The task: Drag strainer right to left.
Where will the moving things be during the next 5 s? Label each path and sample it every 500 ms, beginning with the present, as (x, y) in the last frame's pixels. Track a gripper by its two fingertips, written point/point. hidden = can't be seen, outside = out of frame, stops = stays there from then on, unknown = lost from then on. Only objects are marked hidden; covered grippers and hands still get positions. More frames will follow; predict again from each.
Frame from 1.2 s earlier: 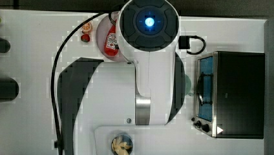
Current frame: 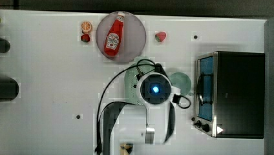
green oval strainer: (143, 88) (143, 88) (136, 89) (136, 89) (135, 89) (125, 91) (115, 92) (104, 96) (94, 95) (81, 94) (67, 94)
gripper: (153, 101)/(143, 82) (143, 108)/(140, 90) (131, 103)/(129, 86) (131, 101)/(129, 84) (126, 100)/(123, 84) (116, 102)/(114, 86) (105, 105)/(104, 88) (88, 107)/(89, 90) (79, 104)/(81, 86) (68, 103)/(69, 86) (53, 104)/(53, 86)

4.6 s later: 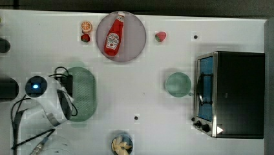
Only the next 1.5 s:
green oval strainer: (79, 94) (66, 94) (54, 93) (54, 93)
gripper: (65, 103)/(66, 85) (51, 104)/(52, 86) (37, 101)/(39, 83) (57, 110)/(56, 93)

